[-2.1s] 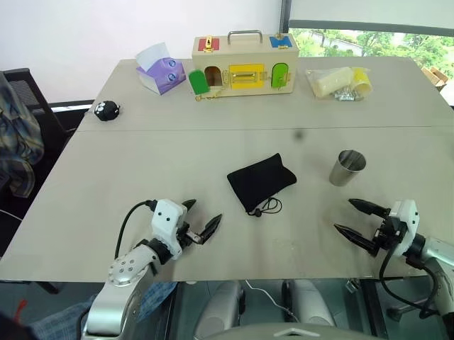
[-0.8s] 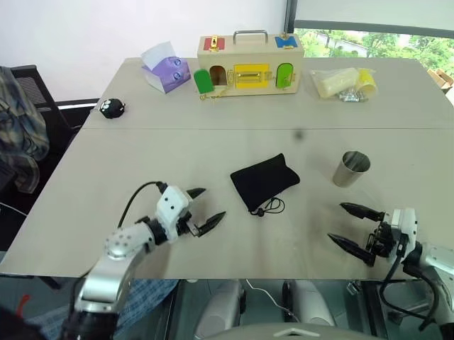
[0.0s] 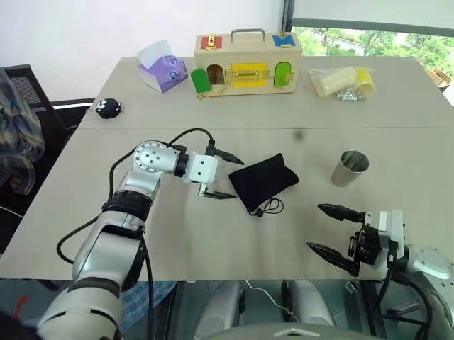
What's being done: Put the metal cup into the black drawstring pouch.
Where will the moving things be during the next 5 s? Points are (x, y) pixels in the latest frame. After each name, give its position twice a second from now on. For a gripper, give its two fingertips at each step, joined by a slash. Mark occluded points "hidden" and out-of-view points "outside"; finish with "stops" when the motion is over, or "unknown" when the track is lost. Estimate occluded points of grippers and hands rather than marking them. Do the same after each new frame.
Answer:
black drawstring pouch: (262, 181) (264, 179) (263, 170) (257, 153) (250, 136) (255, 126) (261, 132) (268, 134) (274, 134) (278, 138) (276, 142)
metal cup: (348, 168) (348, 168) (348, 167) (347, 166) (346, 164) (352, 168) (335, 154) (302, 132) (290, 148) (304, 186) (309, 204)
left gripper: (245, 164)/(237, 196) (247, 173)/(241, 190) (248, 172)/(245, 177) (250, 156)/(248, 161) (252, 140)/(250, 145) (258, 127)/(256, 134) (266, 130)/(263, 135) (275, 127)/(272, 132) (282, 122)/(280, 127) (282, 124)/(280, 128) (279, 128)/(277, 132)
right gripper: (317, 205)/(306, 243) (319, 200)/(306, 236) (324, 192)/(312, 223) (336, 179)/(327, 201) (347, 166)/(341, 178) (349, 175)/(344, 179) (338, 160)/(334, 165) (310, 127)/(306, 132) (298, 127)/(295, 131) (318, 139)/(311, 145) (346, 186)/(334, 195)

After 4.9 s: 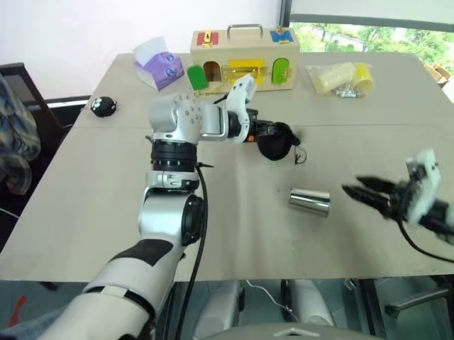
black drawstring pouch: (276, 141) (275, 144) (270, 142) (271, 142) (270, 137) (271, 140) (269, 144) (269, 143) (269, 143) (269, 143) (301, 107)
metal cup: (310, 202) (304, 212) (304, 208) (285, 148) (279, 138) (274, 144) (274, 147) (274, 147) (272, 146) (272, 146) (300, 110)
left gripper: (279, 127)/(277, 132) (279, 130)/(278, 134) (275, 127)/(273, 132) (276, 127)/(275, 132) (277, 127)/(276, 132) (279, 128)/(278, 132) (279, 128)/(277, 132) (278, 127)/(277, 132) (277, 127)/(276, 131) (277, 127)/(275, 131) (284, 93)/(283, 97)
right gripper: (355, 178)/(341, 186) (311, 220)/(304, 229) (304, 203)/(298, 205) (282, 146)/(277, 147) (283, 135)/(279, 137) (270, 137)/(265, 142) (289, 137)/(273, 164) (306, 139)/(287, 162) (305, 140)/(289, 152) (306, 132)/(304, 135) (336, 18)/(333, 21)

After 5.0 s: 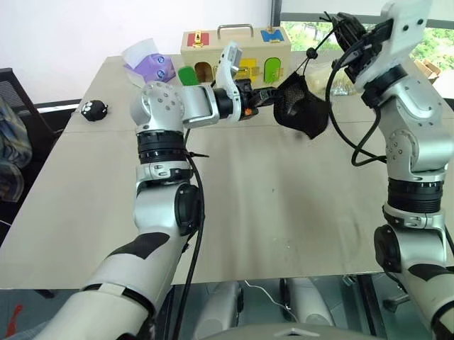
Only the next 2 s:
black drawstring pouch: (301, 107) (286, 125) (277, 127) (291, 129) (293, 127)
metal cup: (300, 110) (286, 127) (277, 129) (291, 131) (293, 131)
left gripper: (284, 93)/(283, 97) (289, 56)/(294, 59) (298, 54)/(310, 69) (304, 60)/(311, 68) (306, 87)/(311, 93)
right gripper: (336, 18)/(333, 21) (325, 20)/(321, 25) (309, 19)/(305, 23) (303, 17)/(299, 22) outside

